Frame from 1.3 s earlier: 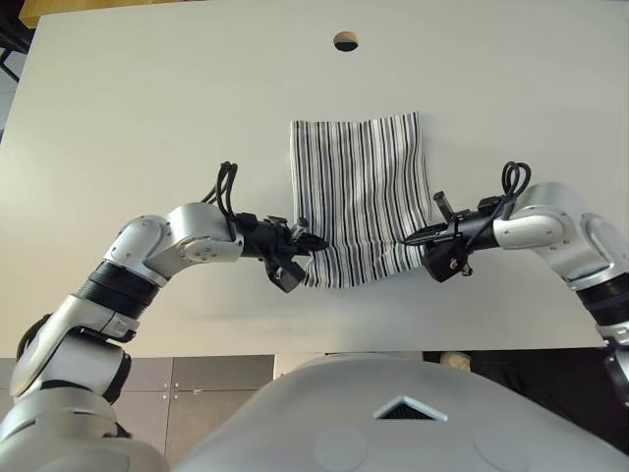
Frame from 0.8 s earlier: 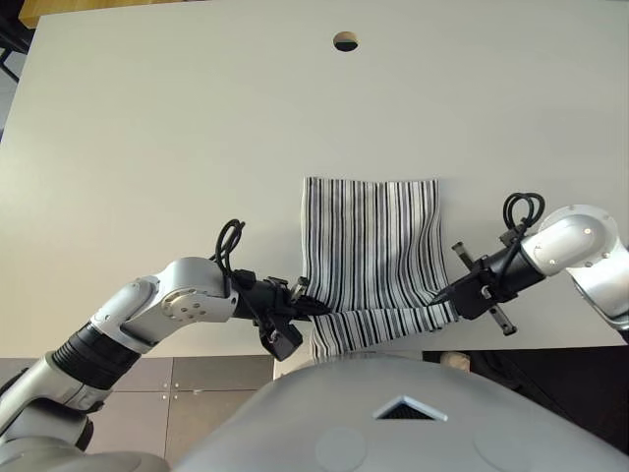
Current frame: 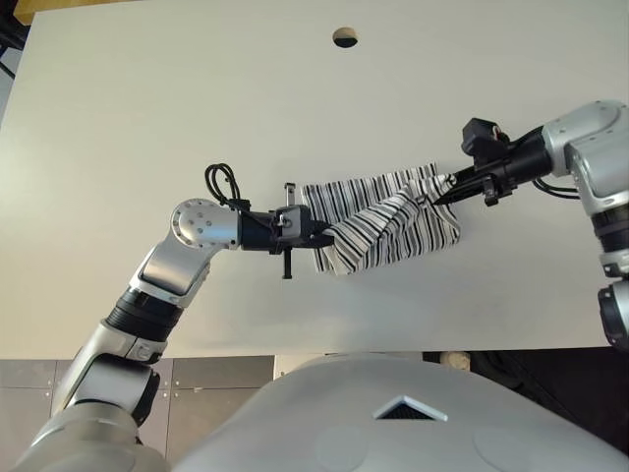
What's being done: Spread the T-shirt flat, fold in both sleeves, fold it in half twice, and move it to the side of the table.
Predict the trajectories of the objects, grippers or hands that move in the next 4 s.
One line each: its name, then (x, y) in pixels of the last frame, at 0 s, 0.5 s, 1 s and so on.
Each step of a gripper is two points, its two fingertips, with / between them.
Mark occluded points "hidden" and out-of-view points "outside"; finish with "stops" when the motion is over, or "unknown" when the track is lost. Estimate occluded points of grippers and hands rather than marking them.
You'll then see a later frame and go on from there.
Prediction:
striped T-shirt: (379, 218) (369, 180) (364, 181) (363, 180) (363, 180) (376, 169) (435, 145) (504, 133) (530, 128)
left gripper: (334, 239)/(332, 230) (320, 193)/(316, 183) (310, 154)/(289, 134) (276, 106)/(245, 83) (267, 100)/(234, 72) (277, 112)/(245, 80) (279, 112)/(247, 78) (278, 103)/(244, 64) (278, 78)/(237, 31)
right gripper: (432, 204)/(437, 192) (404, 147)/(409, 136) (413, 125)/(430, 108) (402, 149)/(419, 108) (372, 208)/(370, 162) (370, 184)/(377, 143) (433, 150)/(445, 110) (490, 142)/(505, 103) outside

